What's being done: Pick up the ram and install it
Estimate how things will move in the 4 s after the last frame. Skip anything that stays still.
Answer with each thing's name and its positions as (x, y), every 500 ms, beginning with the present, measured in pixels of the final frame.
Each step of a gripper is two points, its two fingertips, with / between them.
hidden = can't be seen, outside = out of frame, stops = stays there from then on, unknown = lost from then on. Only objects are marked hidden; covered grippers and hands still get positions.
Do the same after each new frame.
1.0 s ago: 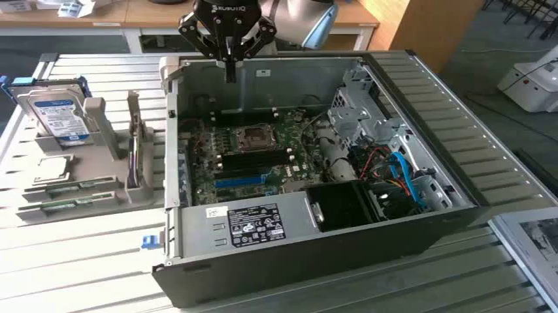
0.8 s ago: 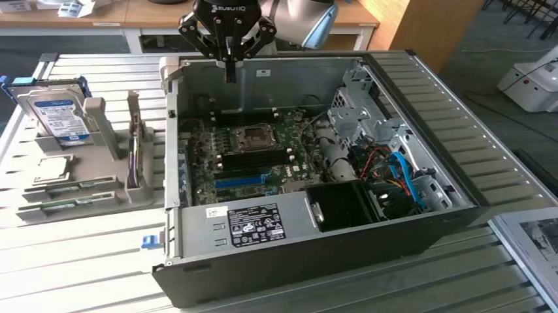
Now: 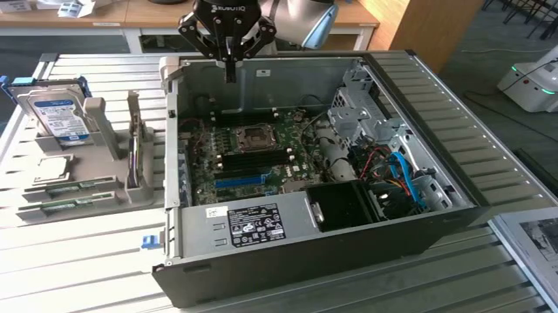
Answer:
black Robotiq gripper: (228, 82)/(234, 82) (224, 82)/(230, 82) (220, 82)/(225, 82) (216, 82)/(221, 82) (210, 83)/(216, 83) (205, 83)/(210, 83) (198, 83)/(203, 83) (190, 83)/(196, 83) (182, 83)/(187, 83)

